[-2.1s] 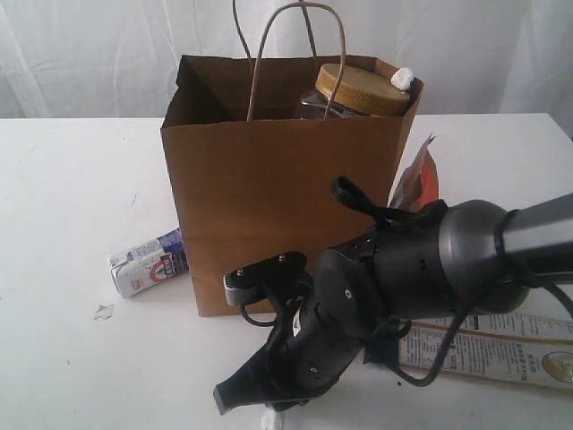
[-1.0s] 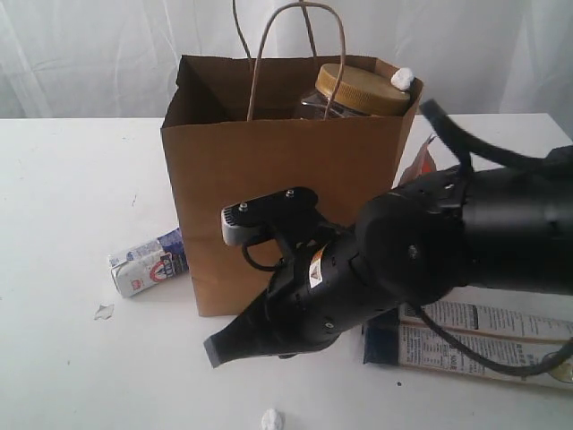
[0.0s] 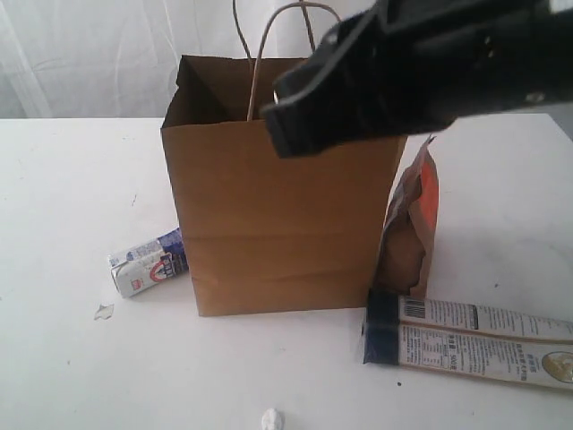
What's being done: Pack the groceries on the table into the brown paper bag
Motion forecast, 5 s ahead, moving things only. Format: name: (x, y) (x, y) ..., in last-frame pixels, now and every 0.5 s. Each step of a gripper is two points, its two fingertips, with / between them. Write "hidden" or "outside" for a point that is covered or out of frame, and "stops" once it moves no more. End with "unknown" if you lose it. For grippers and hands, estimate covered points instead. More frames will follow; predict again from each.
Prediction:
small white candy: (278, 96) hidden hidden hidden (316, 28) (307, 39) hidden hidden hidden hidden hidden
robot's right gripper: (286, 94)/(293, 91) outside outside outside (309, 19)/(313, 19) (281, 30)/(315, 26) outside (487, 142)/(533, 119) (355, 345)/(382, 311) (286, 395)/(317, 371) (266, 419)/(300, 401)

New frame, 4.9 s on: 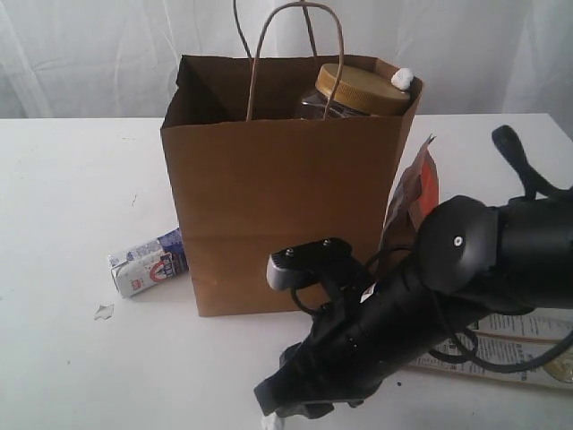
small white candy: (271, 420) hidden hidden hidden (258, 352) (228, 176) (280, 61) (284, 78) (268, 78) (268, 103) hidden
robot's right gripper: (271, 409)/(304, 393) (267, 427)/(300, 409) (263, 426)/(295, 409) outside/(286, 418) (263, 360)/(265, 359) (236, 179)/(238, 176) (293, 64)/(295, 61) (291, 85)/(294, 83) (273, 88)/(275, 86) (273, 97)/(277, 94) (255, 104)/(299, 69)

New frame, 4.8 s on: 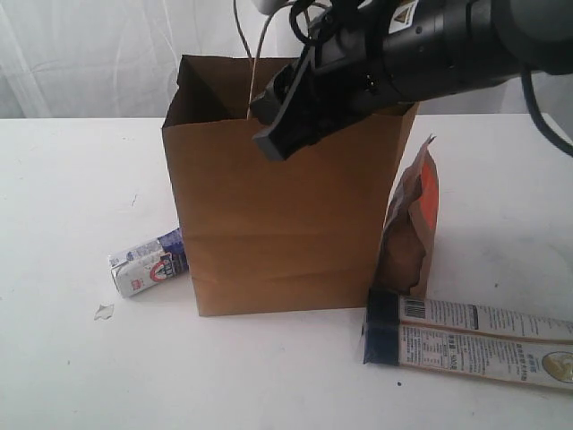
robot's right gripper: (256, 114)/(294, 80) (269, 69)/(318, 32) (333, 199)/(371, 149) (386, 352)/(413, 290) outside/(369, 370) outside/(304, 403) outside/(287, 392) outside/(271, 409) outside/(270, 422) outside (187, 285)/(191, 276)

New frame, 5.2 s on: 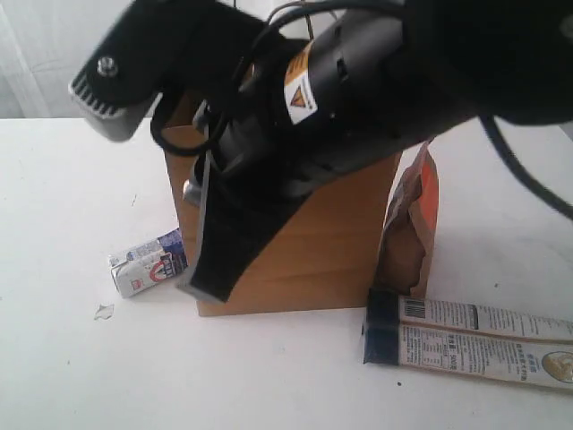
small white candy: (190, 190) (200, 74) (211, 13) hidden hidden hidden hidden hidden hidden hidden hidden
robot's right gripper: (198, 196)/(202, 188) (207, 77)/(211, 69) (214, 33)/(218, 27) (221, 70)/(226, 62) (213, 33)/outside (113, 186)/(109, 96) (55, 295)/(62, 223) (158, 198)/(168, 181) (475, 188)/(483, 176) (524, 307)/(531, 296) (471, 390)/(477, 381)

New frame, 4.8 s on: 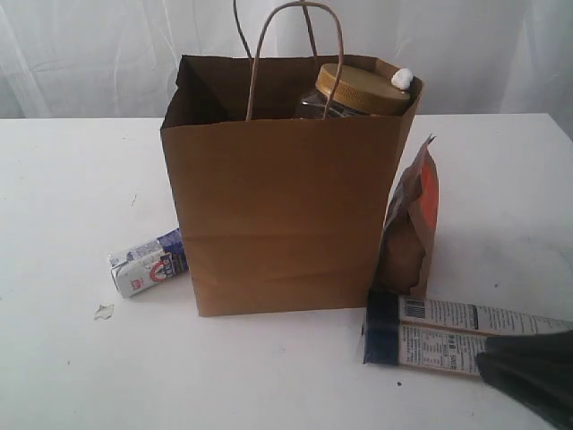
robot's left gripper: outside outside outside outside outside outside outside outside outside outside/(28, 299) (51, 232)/(100, 265)
robot's right gripper: (480, 367)/(486, 356) (511, 351)/(519, 346) outside outside stops

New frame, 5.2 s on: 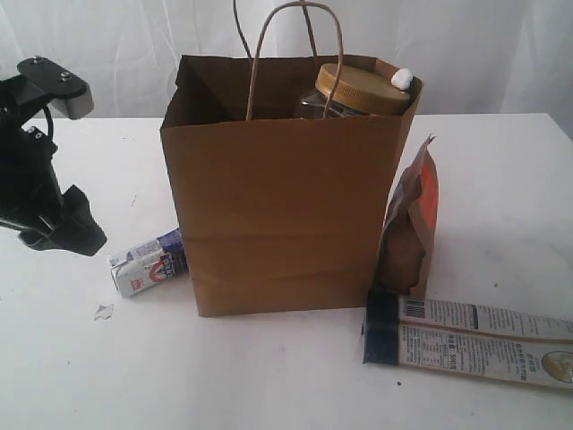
blue and white milk carton: (152, 262) (152, 262) (152, 262) (154, 262) (129, 148) (97, 5) (152, 19) (207, 33) (262, 47) (263, 64) (264, 82)
robot's left gripper: (65, 215)/(109, 245) (112, 233)/(144, 261) (128, 244)/(157, 272) (137, 259)/(158, 280) (69, 145)/(104, 161) outside/(111, 1) outside (223, 11)/(255, 31) (240, 49)/(268, 69) (242, 69)/(268, 90) (242, 70)/(269, 92)

